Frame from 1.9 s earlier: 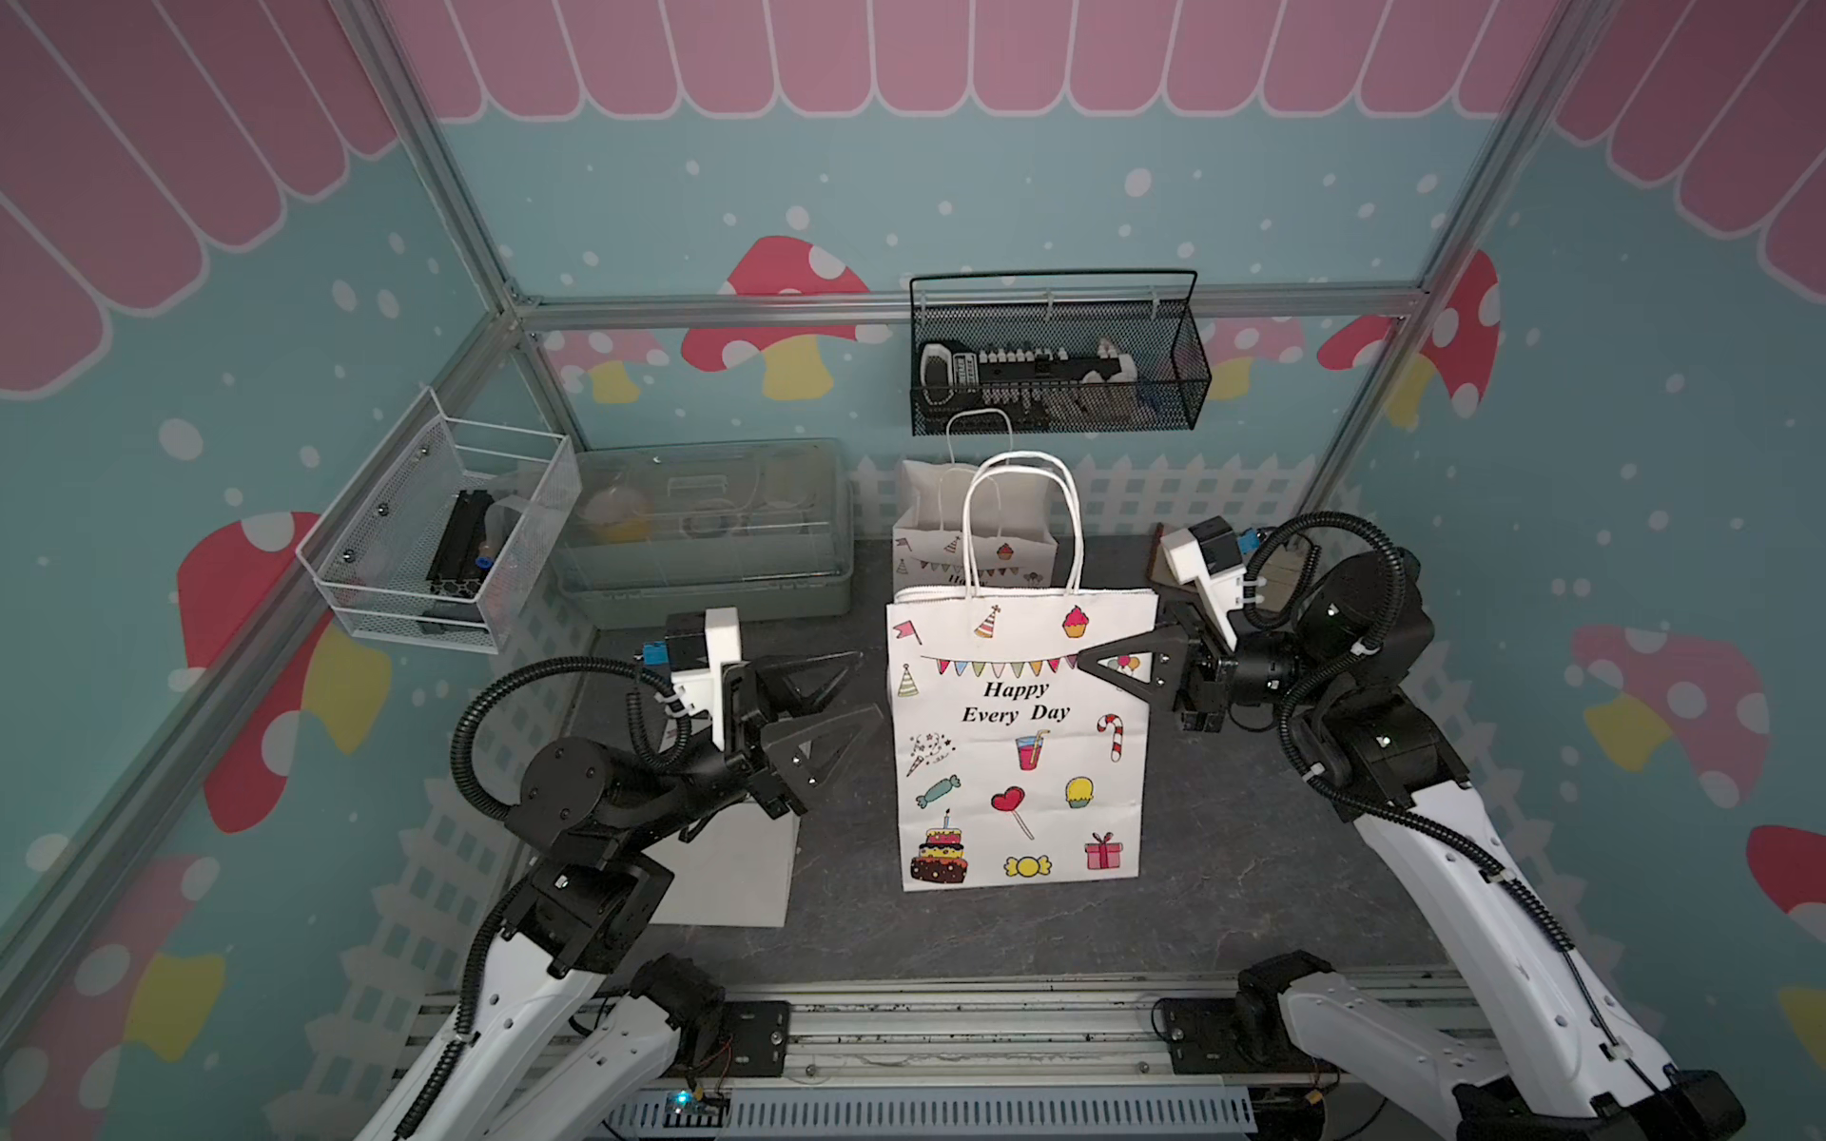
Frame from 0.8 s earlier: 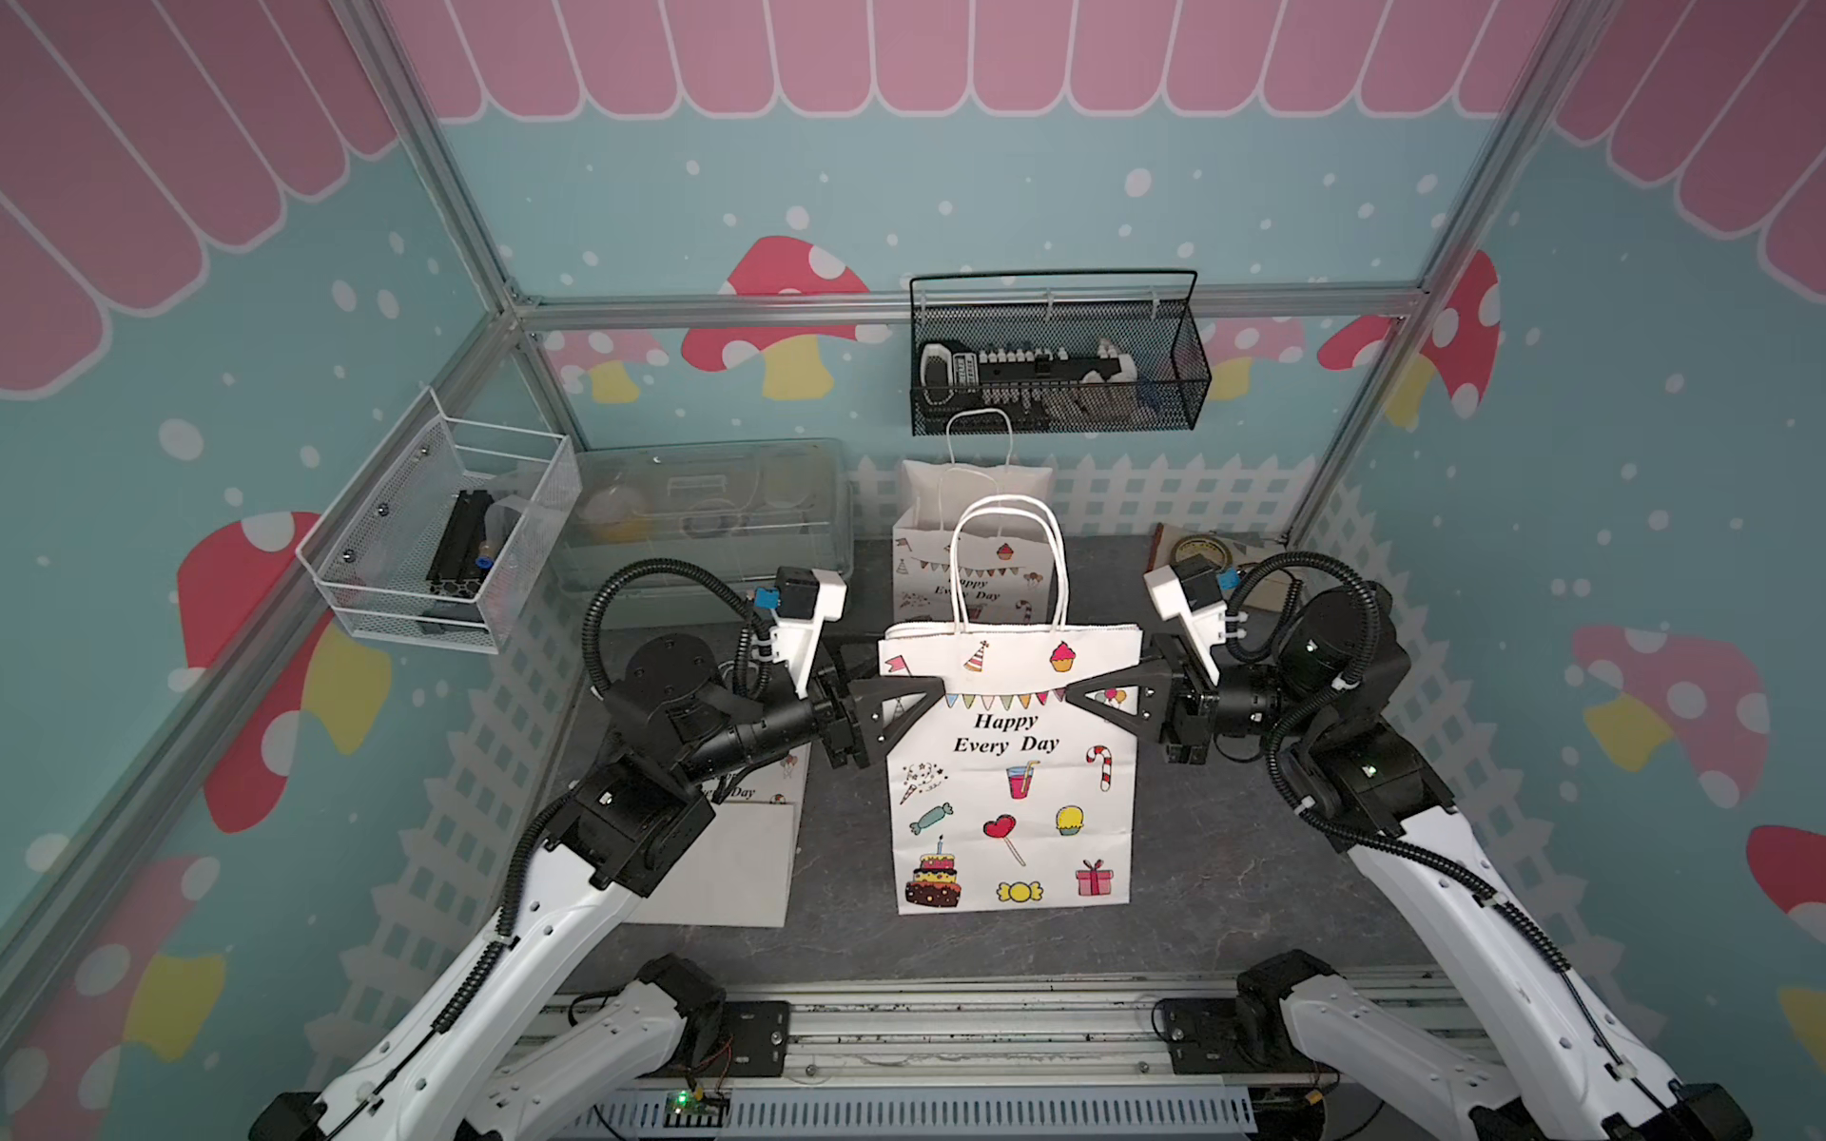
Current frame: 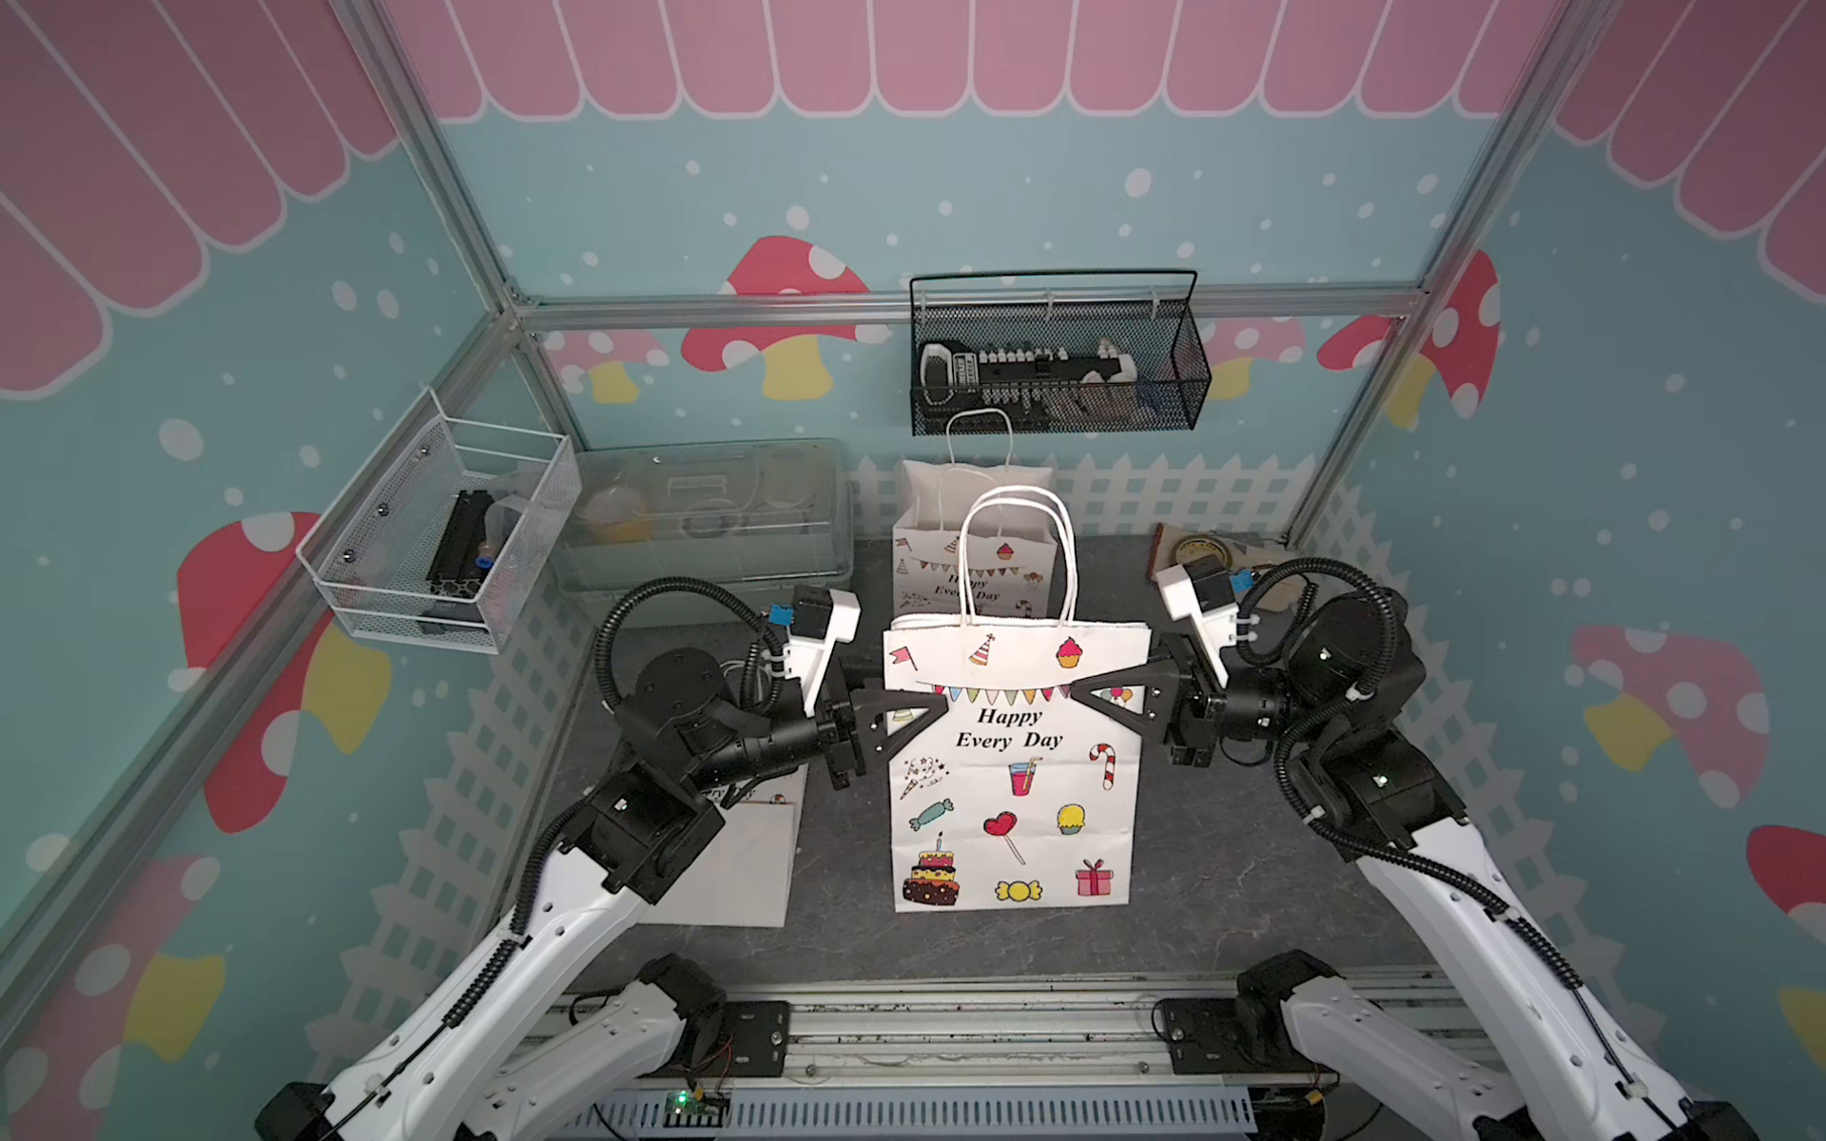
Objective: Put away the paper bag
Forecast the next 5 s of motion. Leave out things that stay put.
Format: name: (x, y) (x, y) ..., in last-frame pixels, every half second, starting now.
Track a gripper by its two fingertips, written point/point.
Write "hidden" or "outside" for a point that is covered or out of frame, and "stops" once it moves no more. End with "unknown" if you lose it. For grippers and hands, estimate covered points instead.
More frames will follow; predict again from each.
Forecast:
robot's left gripper: (934, 681)/(945, 704) (943, 699)/(947, 707) (945, 706)/(949, 721) (941, 717)/(942, 720) (938, 712)/(938, 714) (948, 706)/(948, 708) (938, 709)/(939, 716) (934, 722)/(933, 752) (920, 736)/(922, 775) (862, 711)/(881, 768) (888, 755)/(889, 827)
robot's right gripper: (1073, 688)/(1073, 686) (1082, 683)/(1081, 681) (1086, 678)/(1085, 676) (1088, 682)/(1088, 679) (1107, 755)/(1095, 701) (1105, 759)/(1100, 743) (1097, 737)/(1096, 735) (1096, 720)/(1095, 718) (1093, 713)/(1092, 711) (1117, 740)/(1116, 737) (1112, 732)/(1111, 729)

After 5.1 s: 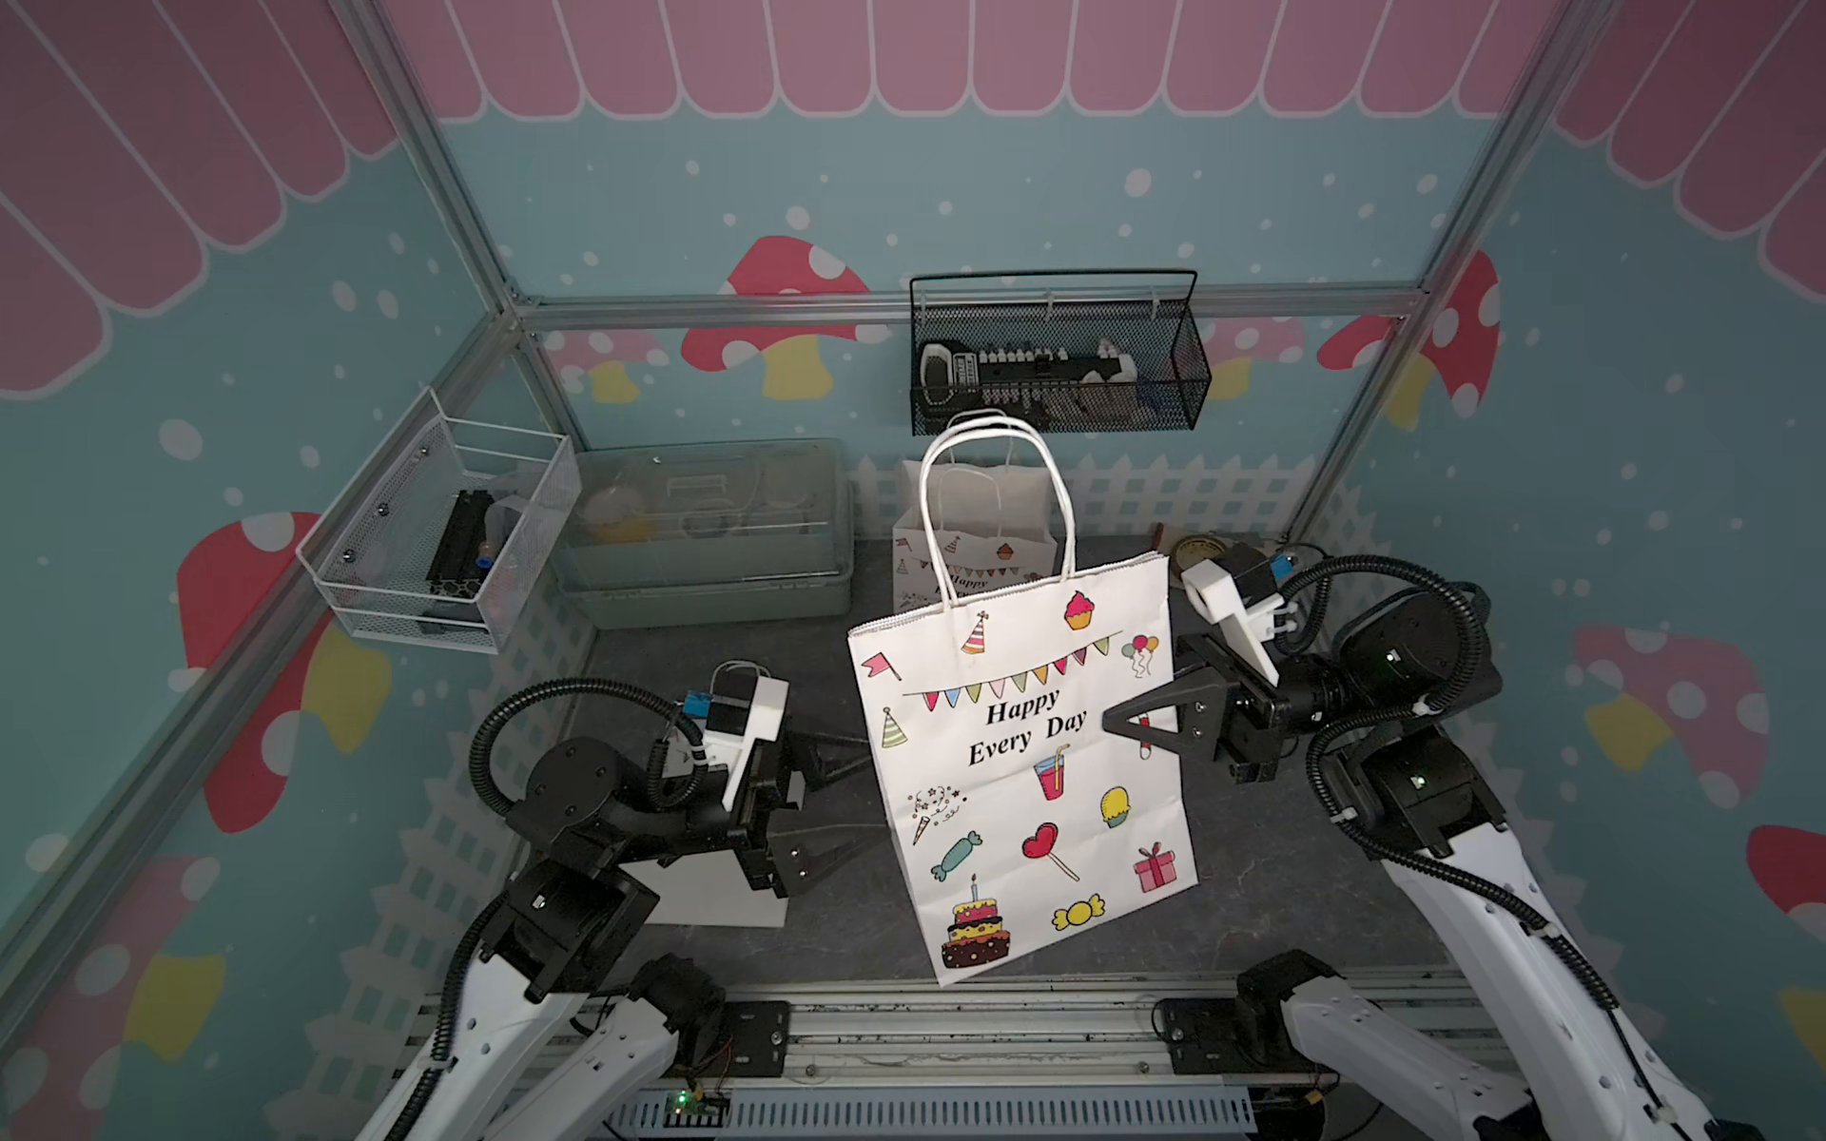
white printed paper bag: (1030, 756) (1016, 712) (1018, 708) (1023, 669) (1040, 654) (1042, 644) (1044, 640) (1044, 645) (1044, 652) (1031, 654) (1015, 655)
robot's left gripper: (891, 752)/(890, 827) (880, 727)/(894, 795) (842, 707)/(873, 763) (858, 564)/(892, 614) (890, 595)/(908, 637) (958, 624)/(966, 670) (959, 636)/(969, 678) (964, 650)/(970, 670) (968, 656)/(969, 658) (935, 656)/(936, 658) (929, 663)/(929, 664)
robot's right gripper: (1105, 719)/(1104, 717) (1086, 683)/(1085, 681) (1097, 680)/(1095, 678) (1088, 657)/(1087, 655) (1114, 639)/(1113, 637) (1108, 632)/(1108, 630) (1106, 624)/(1106, 623) (1107, 628)/(1107, 627) (1110, 630)/(1110, 627) (1110, 669)/(1124, 622) (1110, 675)/(1107, 625)

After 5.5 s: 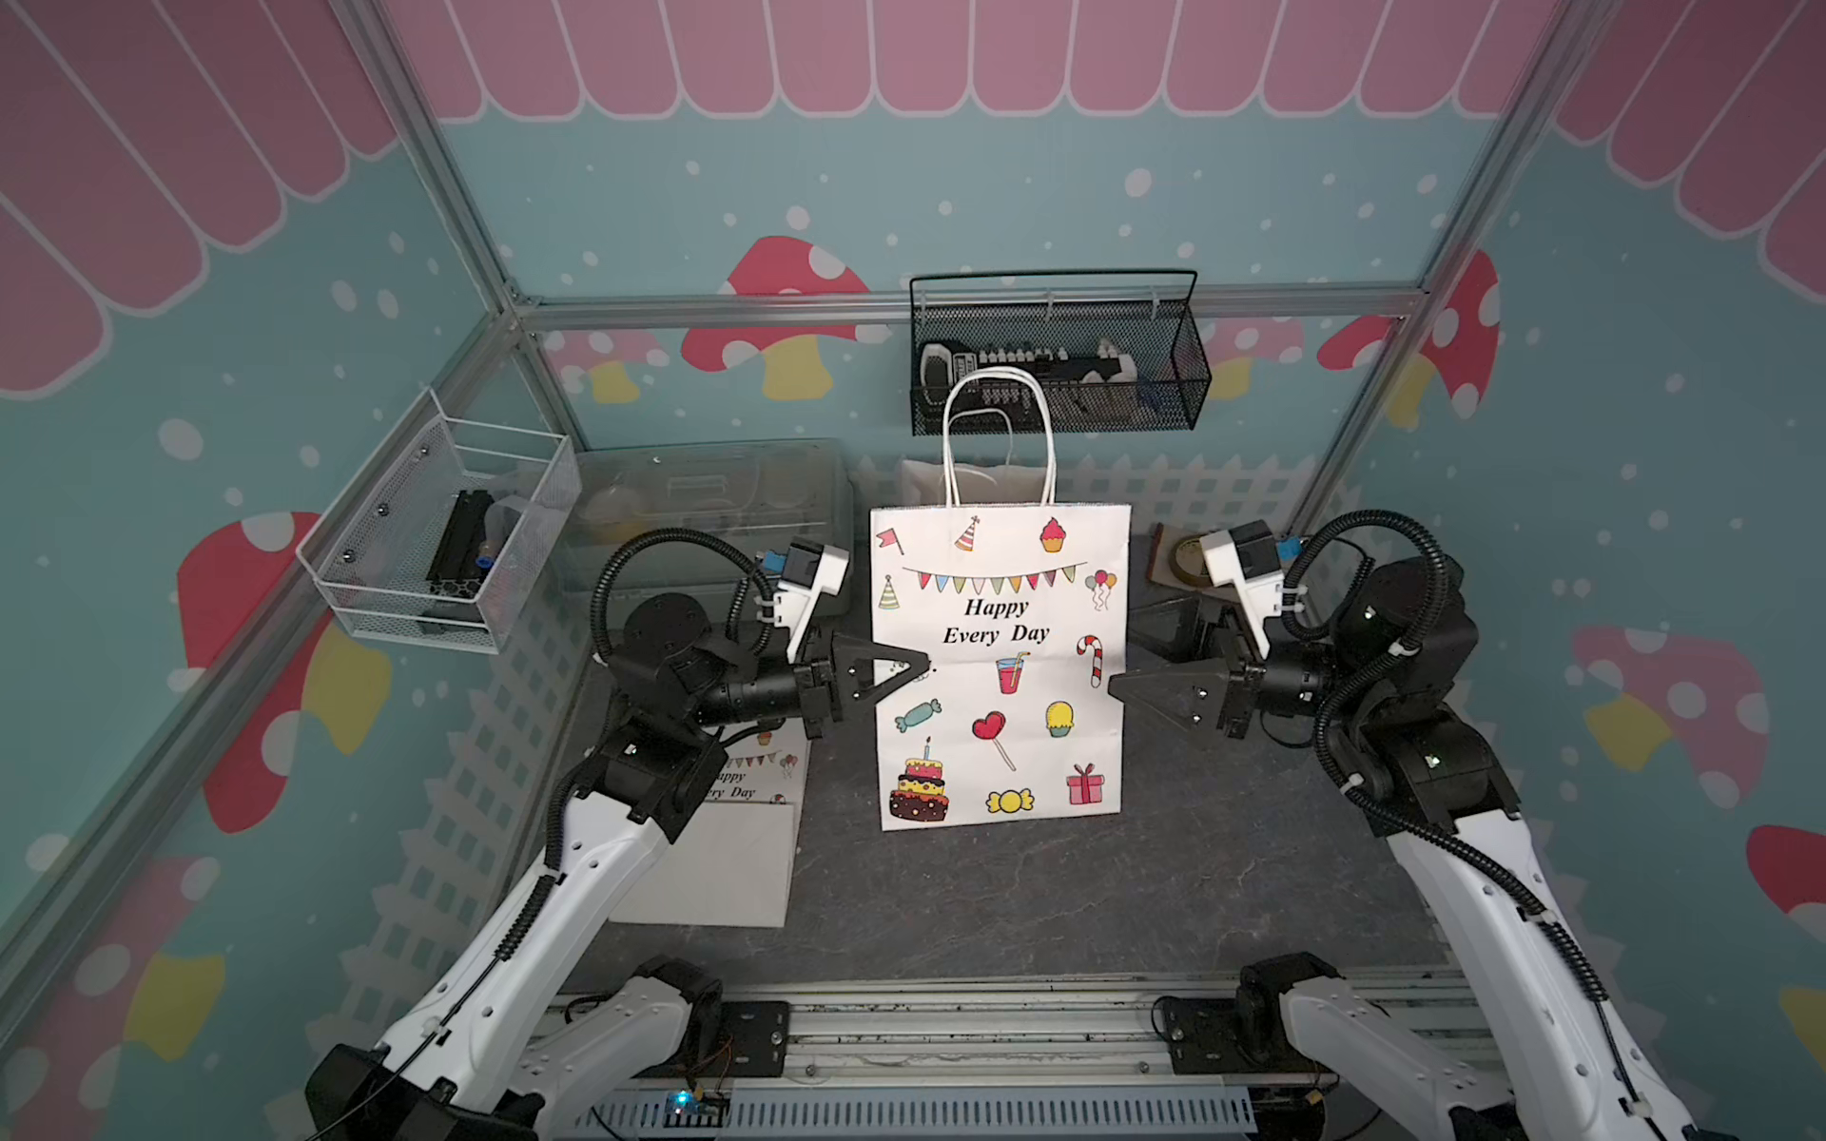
white printed paper bag: (999, 656) (996, 642) (996, 642) (996, 642) (999, 642) (999, 645) (999, 645) (1007, 633) (1010, 624) stops
robot's left gripper: (925, 661)/(925, 663) (920, 651)/(920, 652) (919, 651)/(919, 652) (919, 651)/(919, 652) (921, 649)/(921, 651) (922, 649)/(922, 650) (922, 643)/(922, 657) (894, 630)/(902, 665) (856, 611)/(879, 645) (897, 635)/(906, 678) (920, 651)/(925, 684)
robot's right gripper: (1112, 682)/(1107, 625) (1078, 667)/(1071, 617) (1069, 664)/(1064, 620) (1070, 659)/(1065, 618) (1072, 639)/(1069, 624) (1075, 655)/(1071, 639) (1071, 653)/(1070, 651) (1078, 643)/(1078, 642) (1079, 631)/(1078, 630) stops

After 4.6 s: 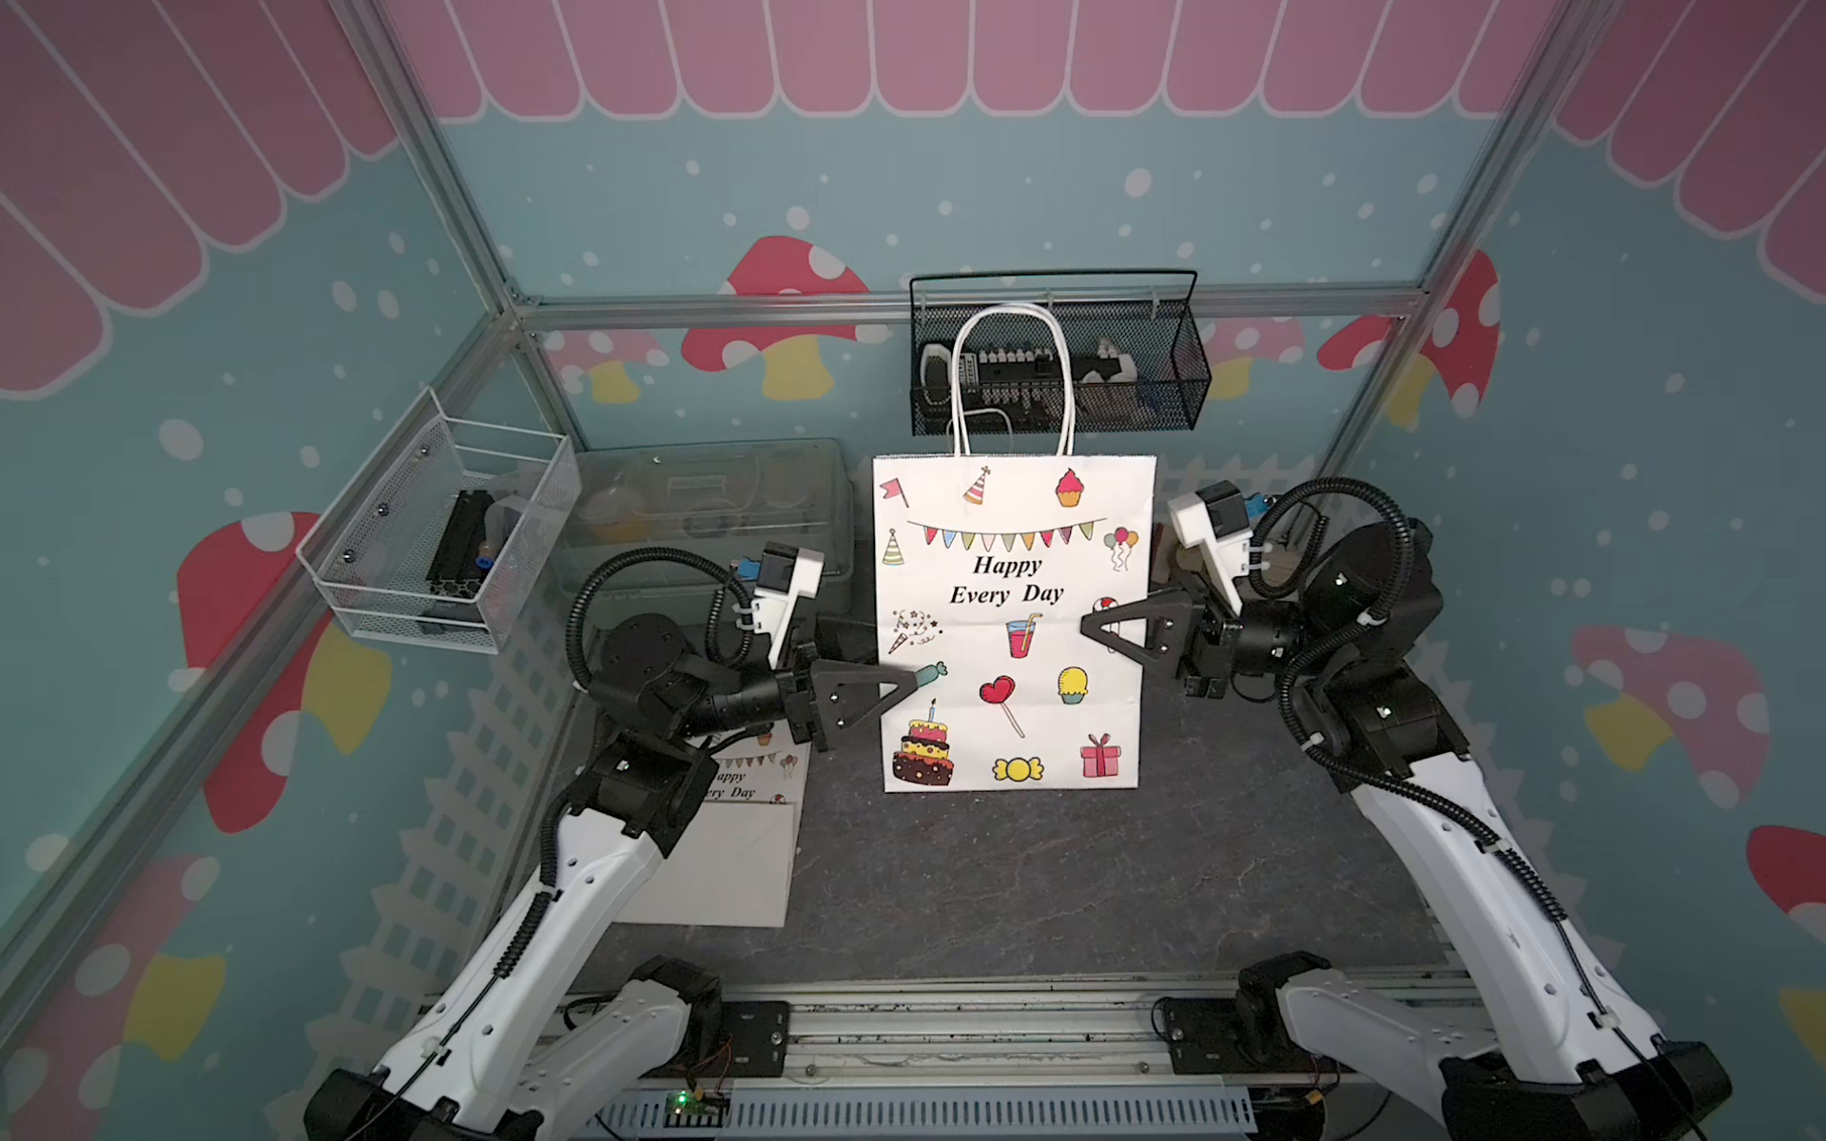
white printed paper bag: (1013, 613) (1004, 619) (1001, 630) (1007, 630) (1010, 620) (1013, 611) (1013, 608) (1005, 594) (1002, 587) stops
robot's left gripper: (905, 638)/(913, 681) (921, 652)/(926, 685) (926, 664)/(926, 668) (926, 661)/(926, 663) (924, 662)/(924, 663) (925, 660)/(925, 672) (931, 668)/(932, 695) stops
robot's right gripper: (1084, 624)/(1083, 622) (1074, 623)/(1074, 621) (1069, 630)/(1069, 629) (1088, 676)/(1081, 647) (1078, 684)/(1075, 675) (1080, 681)/(1080, 680) (1081, 672)/(1080, 670) (1083, 669)/(1081, 665) (1084, 634)/(1075, 596) (1071, 630)/(1066, 605) (1068, 650)/(1068, 602)

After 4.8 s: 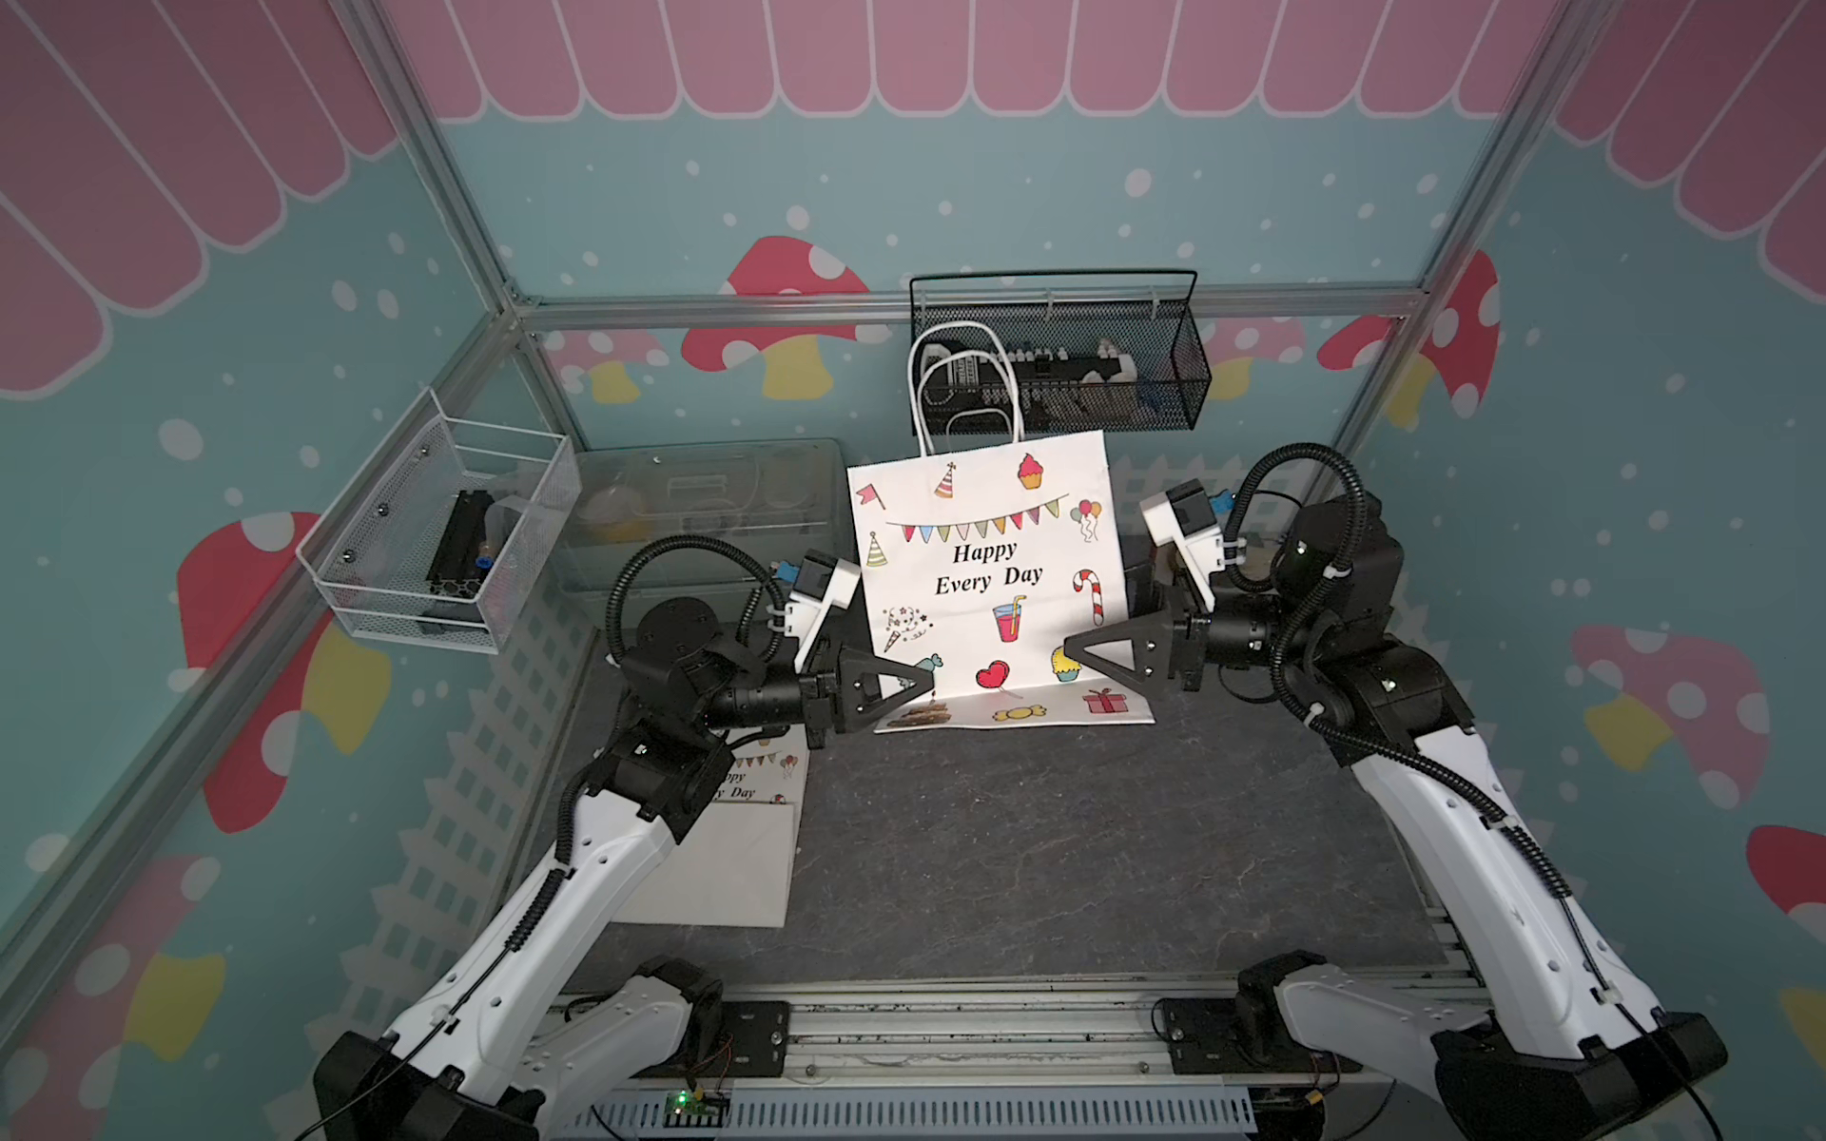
white printed paper bag: (993, 579) (993, 585) (997, 589) (1011, 589) (1064, 556) (1070, 539) (1053, 568) (1022, 603) (1001, 632) stops
robot's left gripper: (931, 679)/(931, 681) (928, 686)/(928, 687) (929, 688)/(929, 691) (870, 639)/(884, 680) (829, 643)/(851, 699) (860, 654)/(875, 716) (900, 653)/(916, 710) (915, 646)/(934, 718) (930, 660)/(936, 713) (939, 684)/(939, 689) (939, 676)/(940, 679)
robot's right gripper: (1067, 645)/(1067, 599) (1070, 635)/(1056, 605) (1060, 612)/(1060, 611) (1068, 618)/(1067, 617) (1118, 593)/(1118, 592) (1132, 568)/(1131, 567) (1113, 589)/(1112, 589) (1081, 630)/(1080, 629) (1066, 654)/(1065, 653) (1065, 667)/(1061, 656) (1106, 690)/(1094, 635)

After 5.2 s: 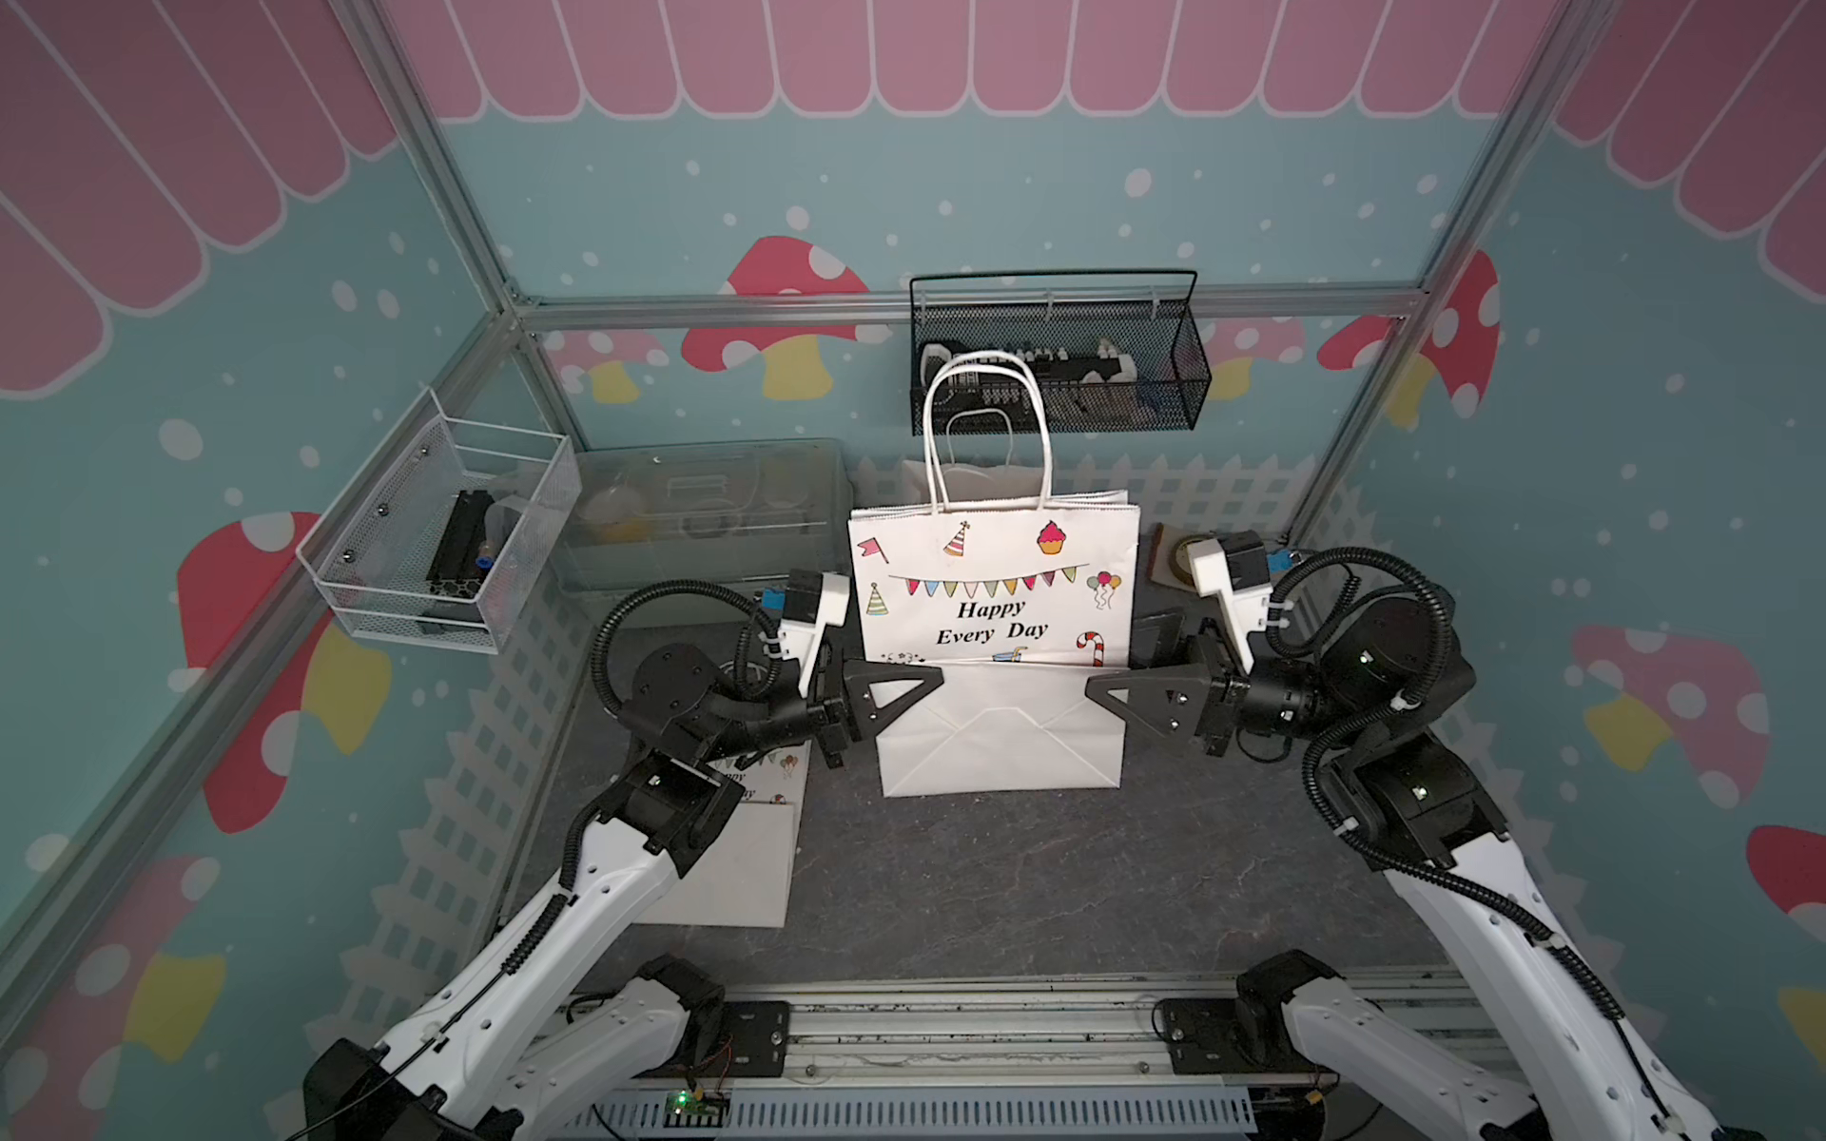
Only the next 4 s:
white printed paper bag: (999, 636) (999, 633) (994, 637) (987, 653) (987, 656) (1001, 659) (985, 711) (948, 748) (919, 775)
robot's left gripper: (939, 673)/(940, 676) (942, 669)/(942, 671) (939, 655)/(944, 684) (944, 666)/(944, 669) (944, 665)/(944, 667) (913, 643)/(938, 674) (779, 611)/(834, 635) (739, 624)/(800, 631) (715, 632)/(776, 631)
robot's right gripper: (1089, 684)/(1084, 639) (1051, 674)/(1055, 655) (1049, 666)/(1049, 665) (1038, 680)/(1039, 676) (1033, 680)/(1038, 669) (1046, 678)/(1047, 677) (1029, 721)/(1031, 720) (975, 755)/(977, 754) (939, 772)/(941, 771)

